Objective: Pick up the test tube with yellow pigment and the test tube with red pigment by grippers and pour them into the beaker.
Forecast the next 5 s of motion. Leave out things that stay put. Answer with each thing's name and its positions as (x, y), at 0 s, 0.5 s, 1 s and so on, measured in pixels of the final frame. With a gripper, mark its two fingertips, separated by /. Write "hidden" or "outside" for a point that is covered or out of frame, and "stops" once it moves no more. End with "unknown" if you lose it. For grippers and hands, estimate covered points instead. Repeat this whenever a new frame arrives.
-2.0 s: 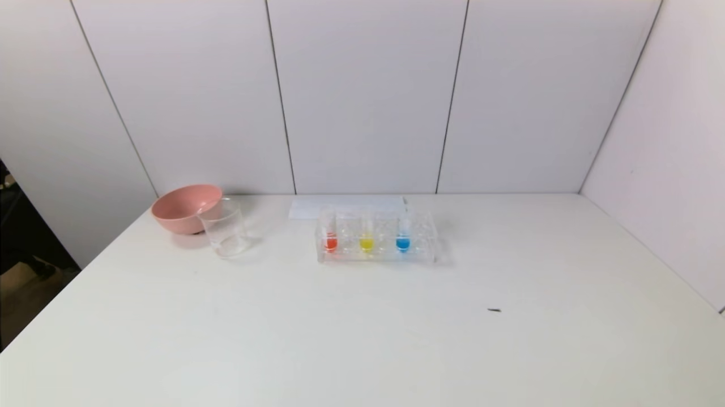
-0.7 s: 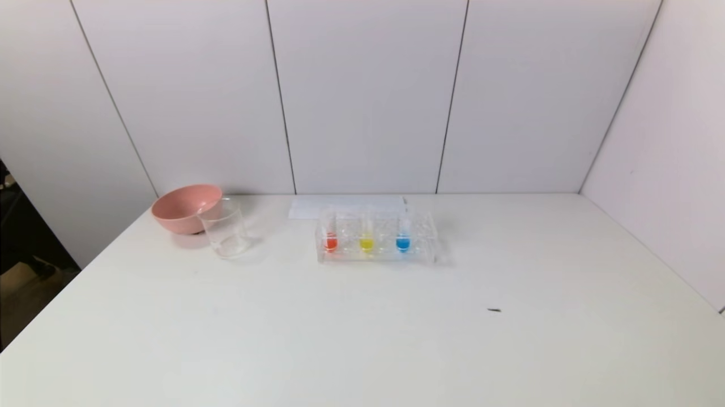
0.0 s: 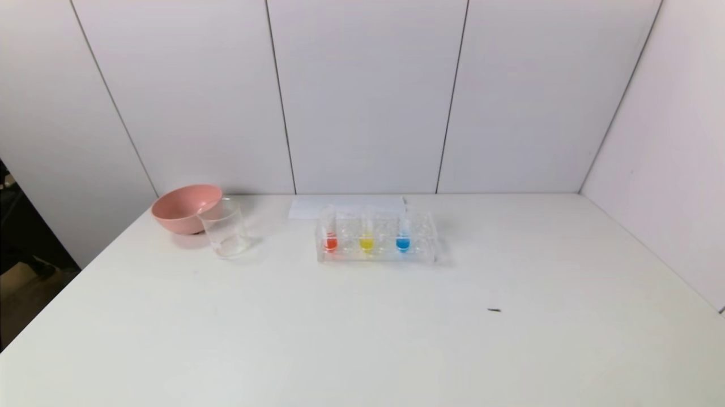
robot's left gripper: outside outside outside outside outside outside outside/(10, 194) (14, 140)/(98, 154) (92, 151)/(164, 158) (153, 170)/(217, 178) (198, 190)/(256, 200)

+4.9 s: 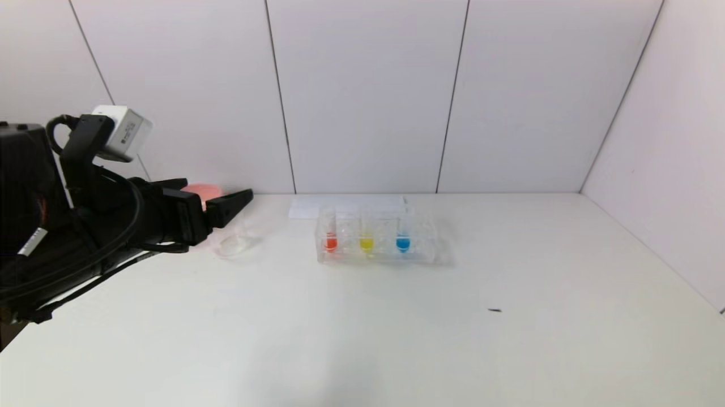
robot's left gripper: (187, 185)/(246, 194) (227, 202)/(285, 210) (256, 221)/(313, 230) (275, 230)/(330, 235) (289, 233)/(341, 238) (298, 234)/(348, 240) (303, 230)/(351, 237) (304, 230)/(351, 236) (305, 226)/(352, 231) (307, 215)/(353, 219) (306, 212)/(352, 217)

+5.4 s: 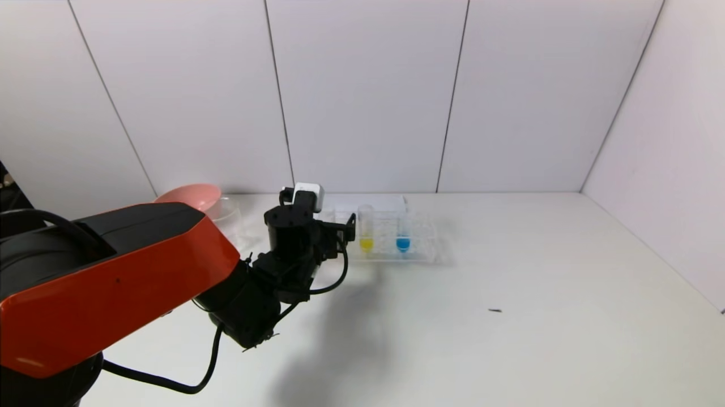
test tube with red pigment: (330, 233) (330, 233) (330, 232) (330, 232) (329, 230) (327, 223) (325, 216) (322, 206) (309, 190) (281, 179) (245, 173)
robot's left gripper: (307, 213)/(352, 218) (307, 214)/(353, 219) (321, 218)/(341, 220) (327, 220)/(338, 221) (327, 220)/(338, 222) (326, 214)/(337, 216) (322, 204)/(334, 206) (318, 191)/(331, 193) (309, 176)/(322, 178) (280, 157)/(293, 158) (242, 147)/(255, 149)

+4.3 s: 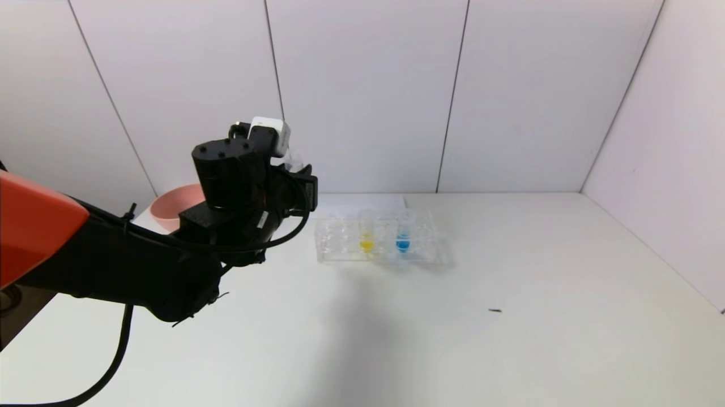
test tube with red pigment: (298, 182) (262, 176) (226, 170) (190, 165) (163, 167) (154, 175) (153, 184) (151, 194) (154, 199) (151, 201) (149, 203)
robot's left gripper: (295, 168)/(308, 170) (260, 149)/(274, 151) (219, 147)/(233, 148) (187, 152)/(201, 153) (156, 155)/(170, 154) (152, 164)/(165, 163) (151, 173)/(164, 173) (152, 182)/(164, 184) (157, 186)/(169, 190) (155, 188)/(166, 192) (155, 191)/(165, 197)

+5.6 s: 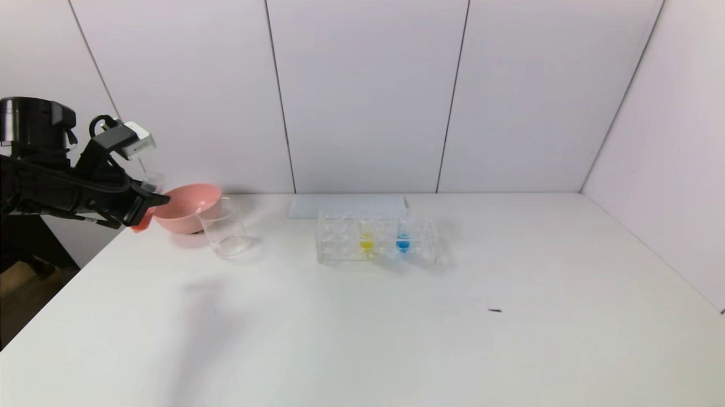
test tube with red pigment: (147, 203) (145, 199) (146, 200) (146, 202) (146, 204) (146, 206) (148, 206) (151, 206) (155, 205) (159, 204) (163, 204)
robot's left gripper: (155, 191)/(165, 198) (154, 190)/(162, 198) (155, 190)/(163, 199) (156, 194)/(163, 203) (156, 196)/(162, 206) (159, 198)/(164, 208) (160, 195)/(164, 206) (163, 198)/(166, 208) (166, 197)/(169, 207) (174, 199)/(176, 209) (175, 198)/(177, 208)

